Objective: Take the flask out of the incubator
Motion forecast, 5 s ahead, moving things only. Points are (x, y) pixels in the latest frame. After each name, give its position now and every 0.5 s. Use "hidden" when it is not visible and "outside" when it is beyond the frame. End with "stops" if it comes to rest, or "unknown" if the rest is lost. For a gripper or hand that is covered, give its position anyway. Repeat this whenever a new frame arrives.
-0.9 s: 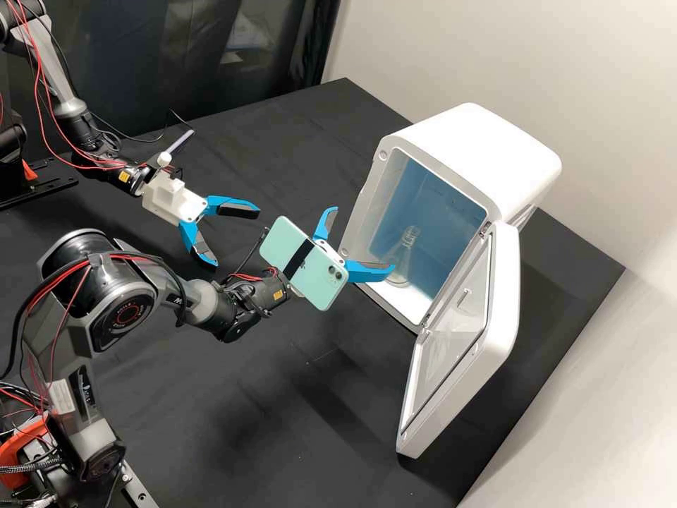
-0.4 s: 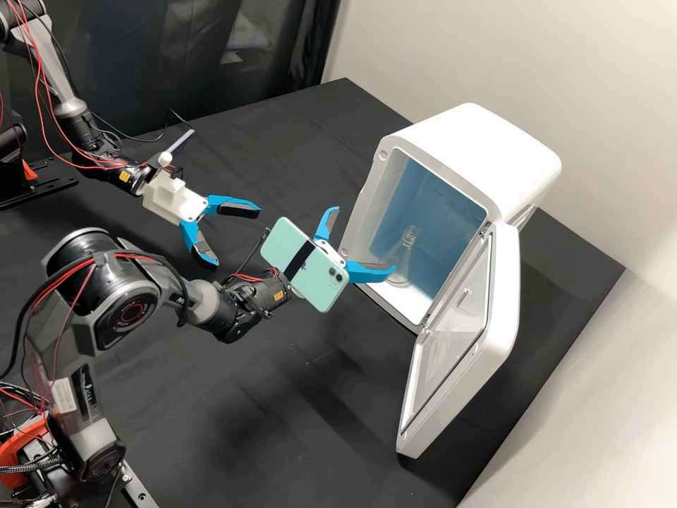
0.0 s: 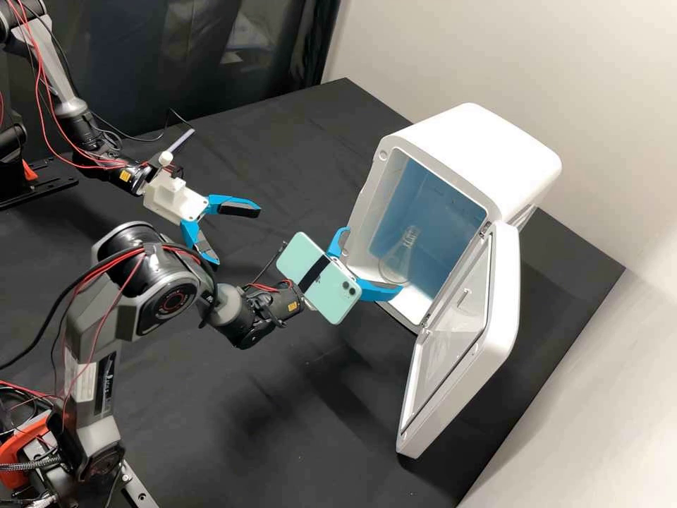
robot's right gripper: (368, 279) (381, 284) (388, 274) (398, 268) (411, 263) (416, 261) (410, 261) (405, 266) stops

